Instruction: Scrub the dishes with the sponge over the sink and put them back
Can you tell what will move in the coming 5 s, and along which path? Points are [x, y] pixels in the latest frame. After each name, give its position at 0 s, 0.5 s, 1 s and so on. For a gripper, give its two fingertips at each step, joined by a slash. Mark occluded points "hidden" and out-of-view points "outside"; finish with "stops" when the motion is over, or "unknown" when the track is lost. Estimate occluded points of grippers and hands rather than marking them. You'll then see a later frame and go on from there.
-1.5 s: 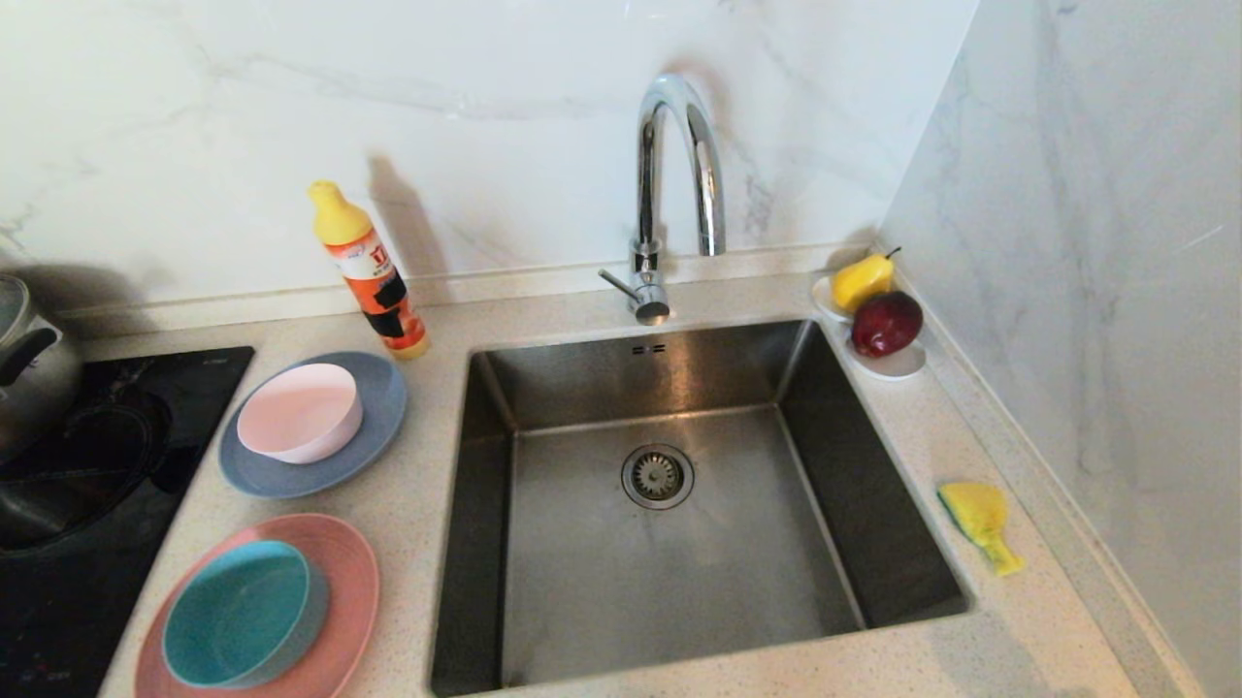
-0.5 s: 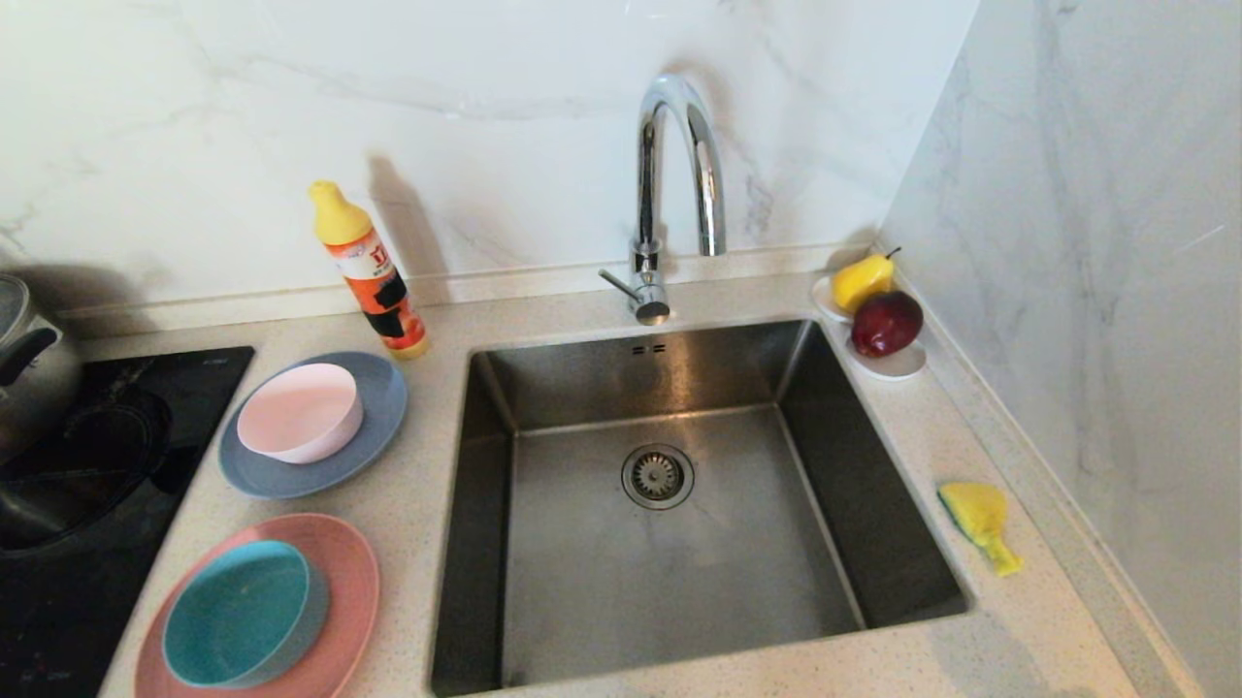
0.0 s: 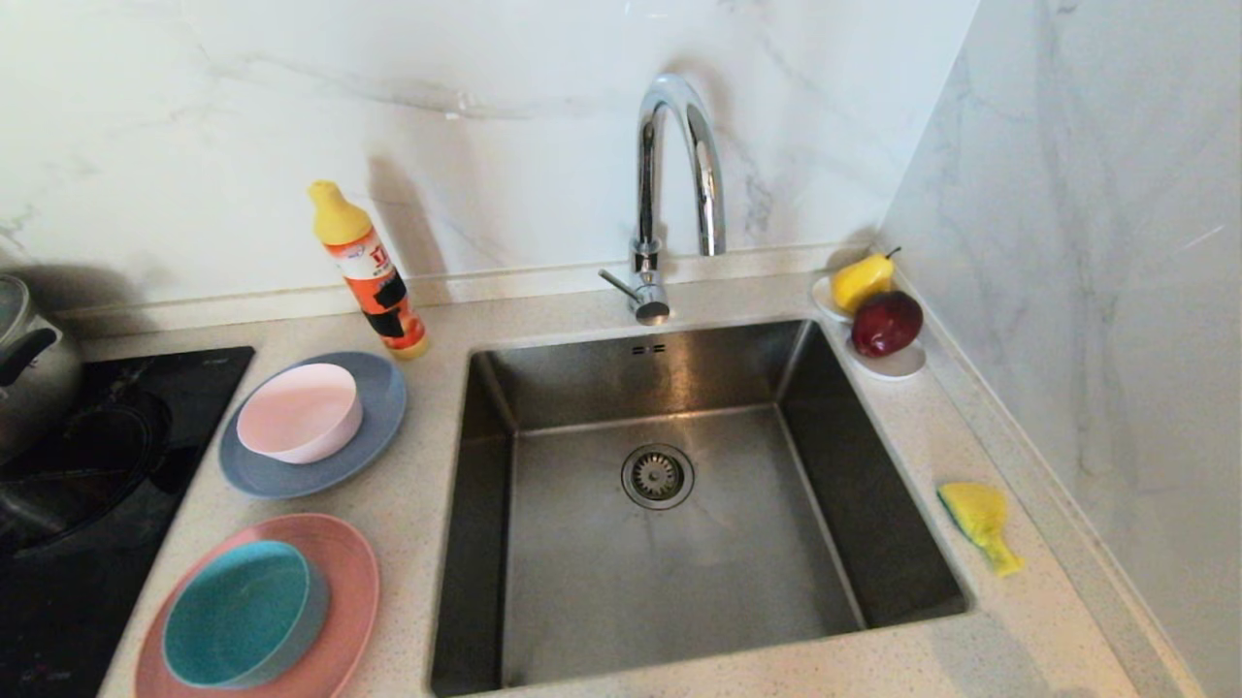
orange and yellow dish soap bottle: [369, 273] [369, 273] [369, 273] [369, 273] [369, 273] [368, 270] [367, 268] [381, 260] [396, 256] [384, 242] [336, 181]
robot's left gripper: [5, 529]/[7, 529] [250, 366]/[251, 366] [279, 363]/[328, 358] [288, 347]/[364, 336] [320, 324]/[400, 311] [339, 307]/[417, 292] [359, 295]/[434, 282] [370, 287]/[445, 274] [384, 285]/[432, 277] [389, 284]/[426, 277] [348, 236]/[391, 227]

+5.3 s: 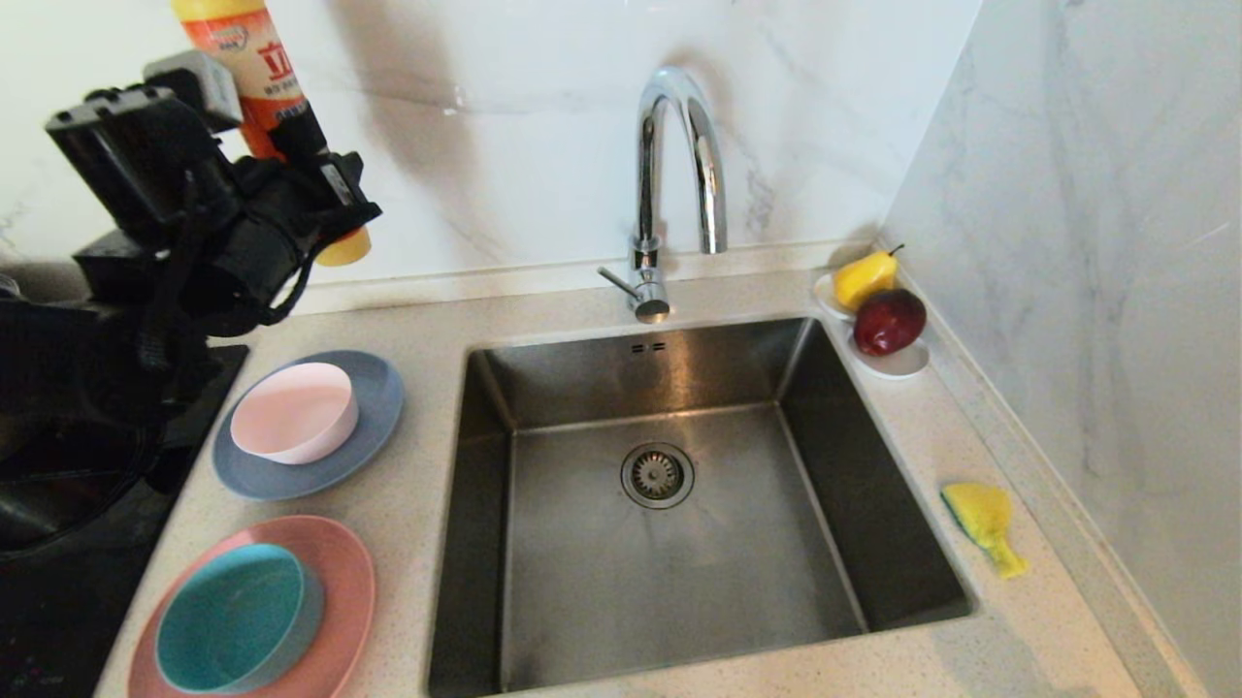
orange and yellow dish soap bottle: [270, 95] [226, 60] [292, 30] [545, 41] [840, 113] [1095, 262] [1076, 375] [1037, 467] [995, 540] [944, 553] [906, 553]
robot's left gripper: [298, 172]/[351, 161] [238, 67]/[319, 65] [320, 19]/[408, 35] [584, 18]/[681, 39] [817, 117]/[923, 153] [927, 284]/[1009, 342] [933, 390]/[994, 447] [894, 481]/[932, 542] [868, 504]/[895, 564] [827, 523]/[846, 580] [801, 537]/[815, 592]

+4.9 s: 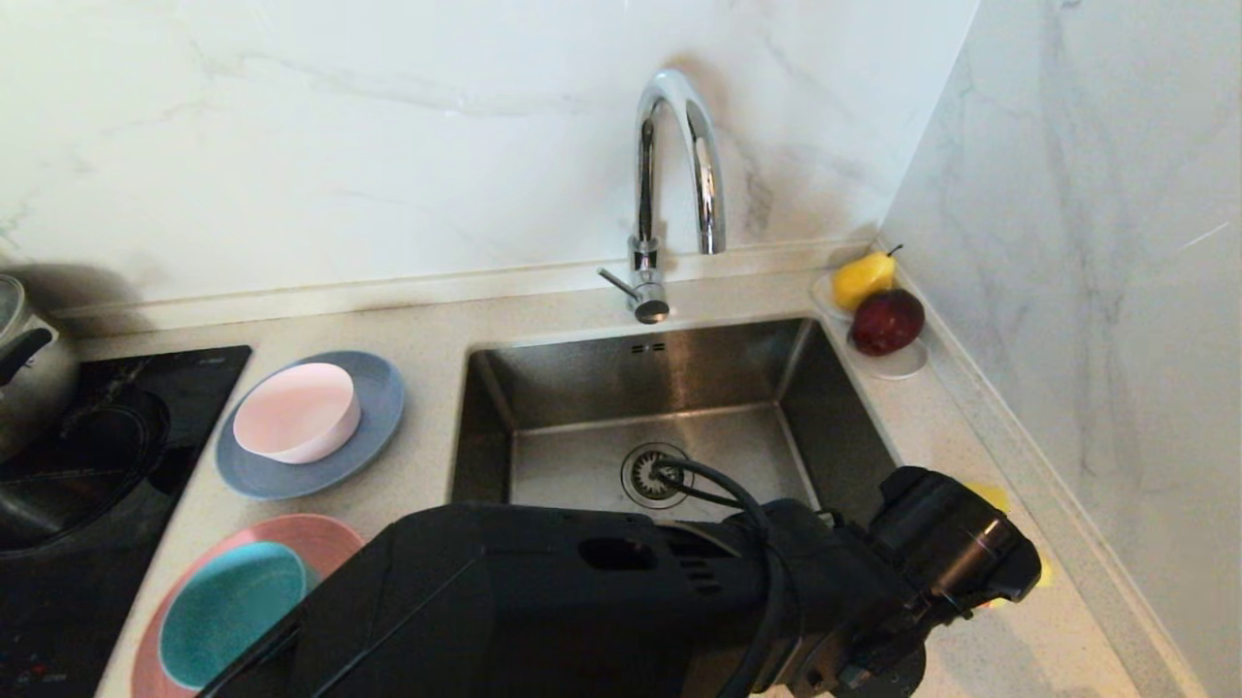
orange and yellow dish soap bottle: [910, 554] [896, 550] [883, 546] [881, 540] [879, 533] [877, 524] [882, 527] [880, 523] [876, 517] [865, 514] [854, 511]
robot's left gripper: [806, 536]/[821, 591] [777, 543]/[788, 597] [796, 527]/[810, 579] [811, 513]/[821, 564] [798, 492]/[801, 542] [806, 483]/[807, 532] [810, 488]/[810, 535] [811, 493]/[811, 540] [809, 478]/[811, 524] [793, 465]/[797, 508] [786, 463]/[789, 505]

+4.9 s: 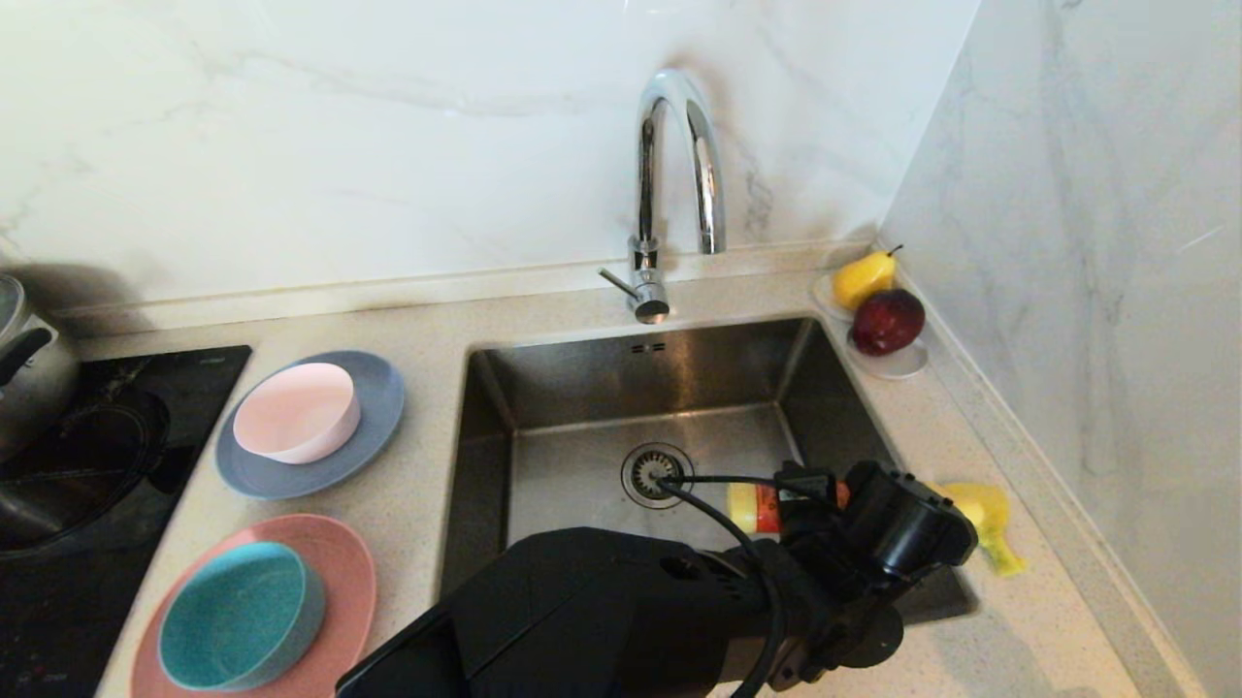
orange and yellow dish soap bottle: [854, 512] [856, 506] [858, 500] [909, 359] [961, 218] [878, 76] [548, 16] [294, 38] [254, 118] [344, 218] [377, 249]
robot's left gripper: [787, 463]/[791, 505] [789, 453]/[791, 494] [792, 450]/[794, 491] [800, 408]/[808, 450] [802, 271]/[834, 318] [789, 95]/[859, 139] outside [237, 82]/[307, 70] [265, 202]/[321, 189] [340, 274]/[385, 263] [363, 293]/[402, 281]

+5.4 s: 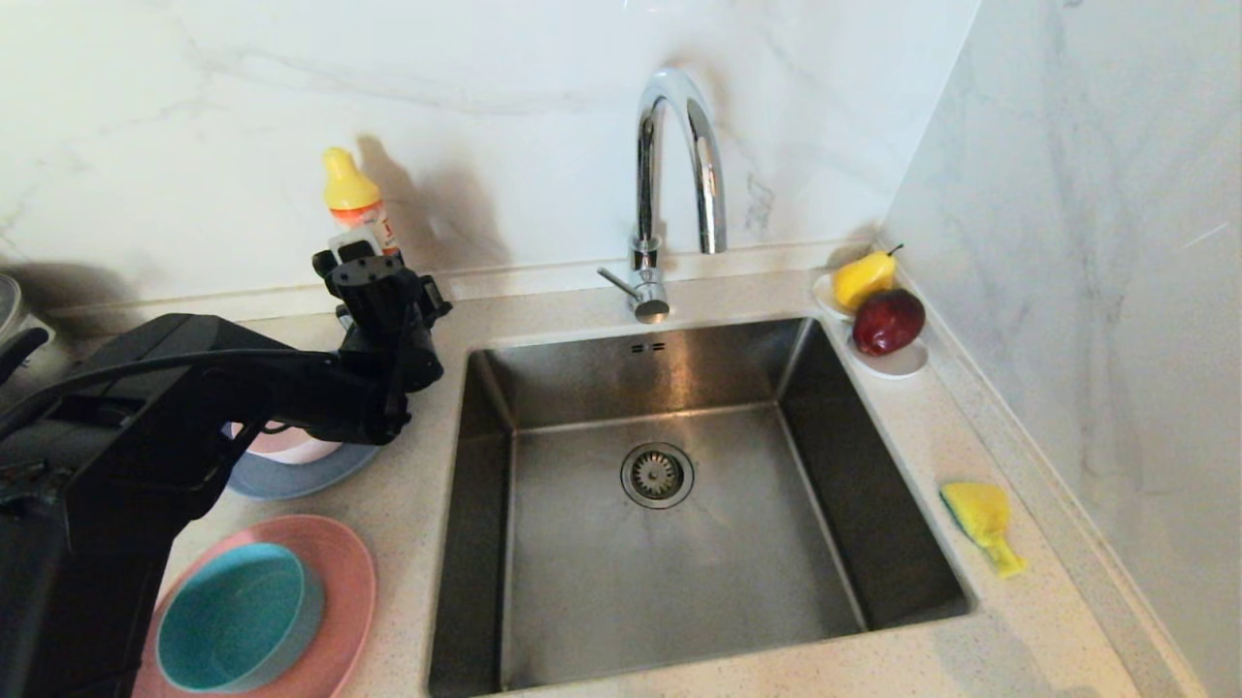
robot's left gripper: [365, 288]/[403, 275] [359, 277]/[398, 264] [361, 291]/[399, 277] [348, 298]/[403, 278] [331, 285]/[401, 258] [261, 217]/[352, 184] [113, 81]/[192, 53] [176, 5]/[178, 5] [429, 127]/[431, 126] [541, 193]/[542, 192] [576, 214]/[577, 213]

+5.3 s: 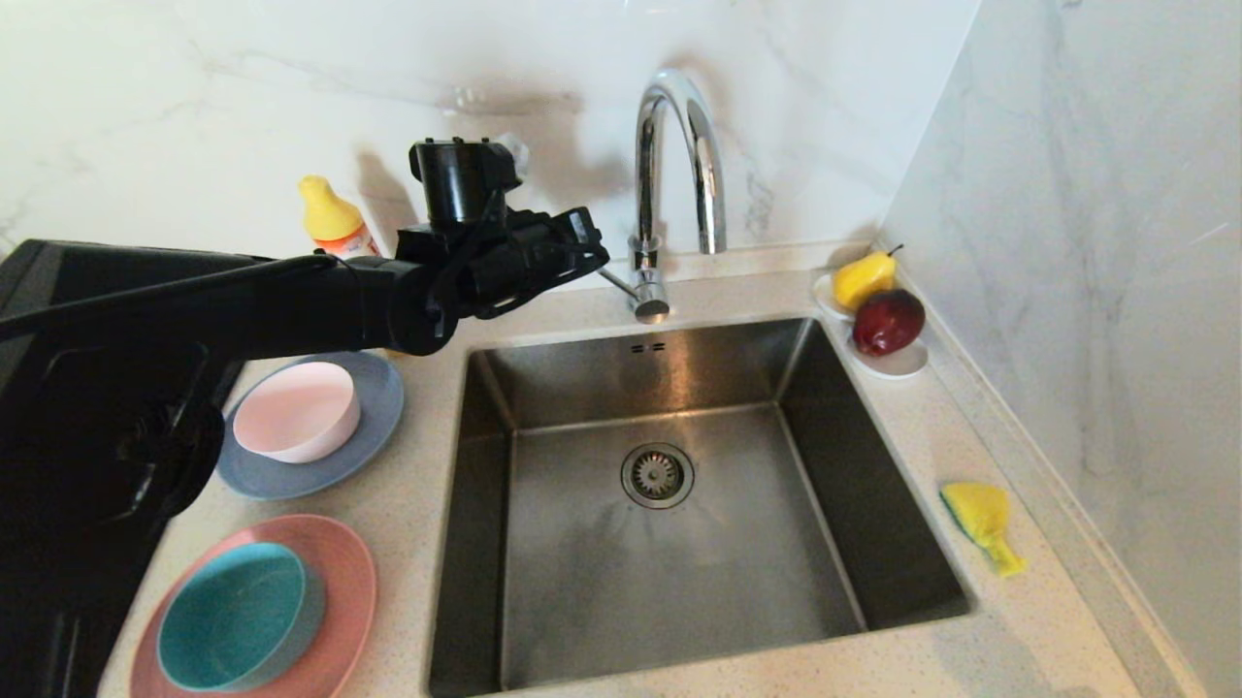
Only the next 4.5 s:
robot's left gripper: [591, 233]/[592, 233] [602, 247]/[603, 247] [604, 258]/[605, 258] [603, 268]/[604, 267] [604, 278]/[605, 277] [585, 248]/[586, 247] [495, 153]/[496, 152] [205, 64]/[207, 64] outside outside

